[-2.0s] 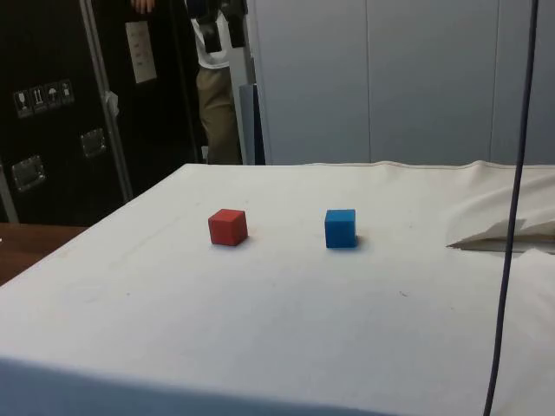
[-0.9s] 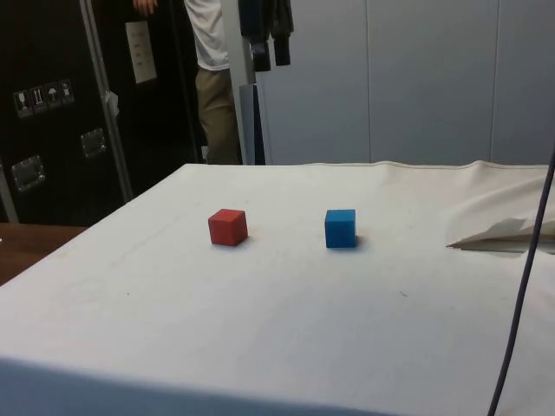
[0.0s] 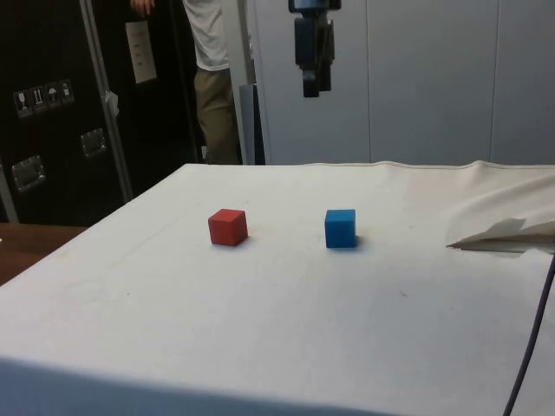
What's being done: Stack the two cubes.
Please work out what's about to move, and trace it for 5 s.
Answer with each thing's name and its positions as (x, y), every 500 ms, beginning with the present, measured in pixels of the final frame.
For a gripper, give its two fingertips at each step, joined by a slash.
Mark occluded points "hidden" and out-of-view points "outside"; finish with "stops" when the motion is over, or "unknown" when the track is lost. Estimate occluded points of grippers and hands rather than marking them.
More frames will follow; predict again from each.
robot gripper: (311, 95)/(324, 89) (329, 110)/(337, 102) (341, 117)/(346, 106) (349, 131)/(353, 119) (356, 149)/(356, 135) (354, 162)/(355, 148) (348, 173)/(350, 159) (343, 184)/(345, 170) (338, 193)/(342, 179) (338, 193)/(342, 179) (337, 199)/(341, 184)

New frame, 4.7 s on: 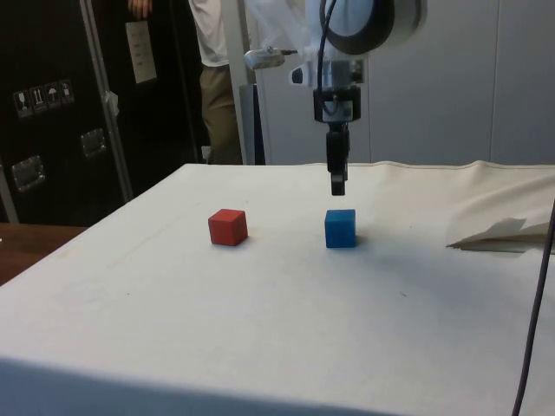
blue cube: (340, 229) (340, 229) (340, 229) (340, 229) (340, 229) (340, 229) (340, 229) (341, 227) (339, 226) (321, 207) (302, 186)
robot gripper: (338, 193)/(342, 179) (336, 202)/(340, 188) (334, 214)/(339, 198) (336, 224)/(341, 207) (340, 230)/(344, 213) (335, 237)/(339, 219) (330, 239)/(335, 222) (331, 239)/(335, 225) (330, 239)/(333, 226) (311, 219)/(316, 207) (292, 198)/(298, 186)

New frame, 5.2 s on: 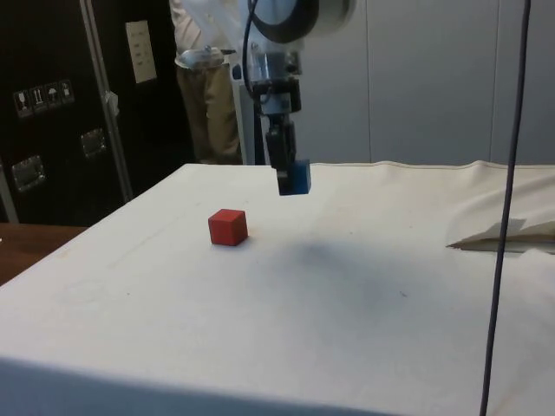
blue cube: (295, 178) (284, 177) (272, 177) (261, 177) (246, 180) (232, 187) (227, 192) (224, 196) (222, 199) stops
robot gripper: (285, 190)/(291, 179) (274, 190)/(280, 178) (262, 189)/(269, 178) (251, 189)/(258, 178) (236, 193)/(245, 181) (221, 199)/(231, 188) (216, 204)/(226, 193) (213, 208)/(224, 196) (211, 211)/(222, 200) (211, 215)/(223, 202) (206, 210)/(224, 194)

